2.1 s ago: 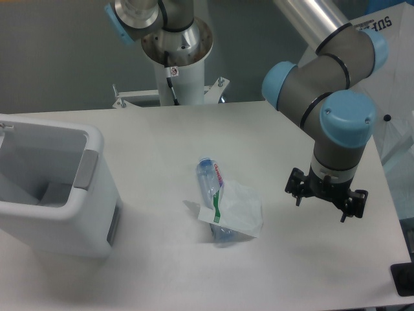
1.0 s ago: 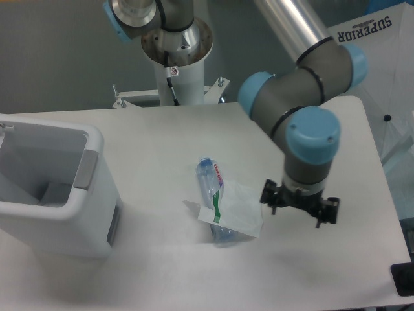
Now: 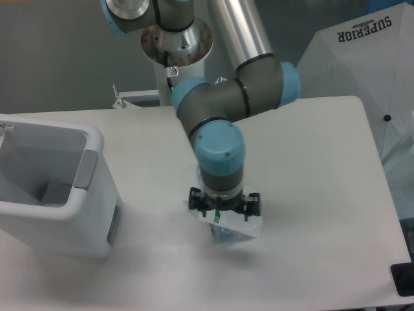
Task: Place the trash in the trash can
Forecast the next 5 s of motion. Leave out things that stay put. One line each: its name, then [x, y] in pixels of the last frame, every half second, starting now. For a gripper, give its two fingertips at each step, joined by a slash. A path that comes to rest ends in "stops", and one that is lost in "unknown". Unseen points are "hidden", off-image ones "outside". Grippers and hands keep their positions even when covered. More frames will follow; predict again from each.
white plastic wrapper: [233, 209] [233, 209] [233, 209] [233, 208] [232, 208] [221, 212] [209, 215] [177, 204] [120, 173] [70, 147] [33, 138]
gripper: [246, 216]/[207, 213] [227, 214]/[190, 211] [230, 215]/[195, 212] [228, 216]/[215, 217] [221, 217]/[221, 217] [232, 223]/[232, 223] [238, 223]/[238, 223] [196, 210]/[196, 210] [136, 174]/[136, 174] [80, 128]/[80, 128] [33, 108]/[33, 108]

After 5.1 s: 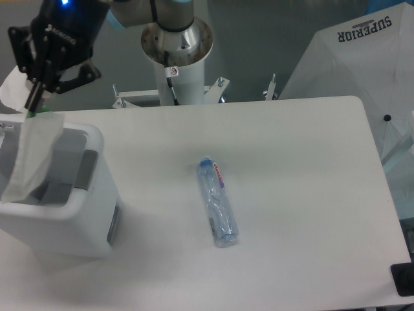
white plastic wrapper: [29, 137] [25, 146] [53, 188] [55, 193] stops
gripper: [29, 108]/[29, 108] [25, 119]/[16, 113] [50, 133]/[8, 104] [123, 149]/[73, 124] [194, 173]/[147, 158] [239, 203]/[198, 198] [254, 215]/[216, 215] [251, 226]/[214, 226] [243, 228]/[208, 228] [242, 226]/[207, 227] [237, 226]/[209, 228]

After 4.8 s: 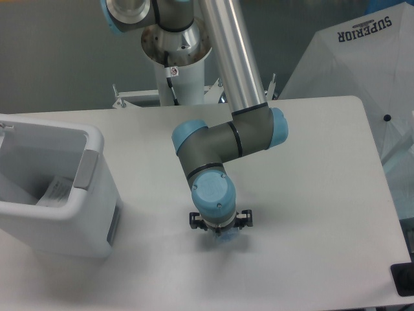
clear plastic bottle: [217, 202] [220, 202] [219, 205] [218, 217] [206, 224] [170, 210] [112, 174] [54, 164] [24, 167] [26, 181] [29, 195]
gripper: [240, 226]/[206, 227] [233, 227]/[211, 229] [235, 231]/[213, 233] [239, 240]/[214, 243] [234, 243]/[204, 244] [194, 235]/[157, 228] [135, 197]/[92, 179] [51, 174]/[8, 150] [8, 179]/outside [21, 189]/outside [40, 192]/outside

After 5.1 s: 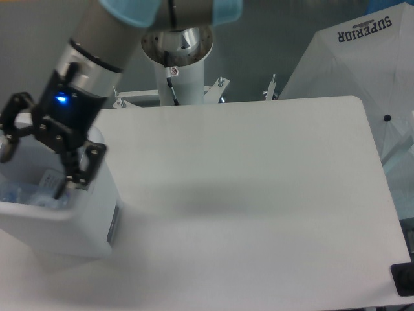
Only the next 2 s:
gripper: [45, 194]/outside [168, 211]/[113, 186] [257, 232]/[207, 217] [312, 238]/[266, 233] [330, 217]/[287, 207]

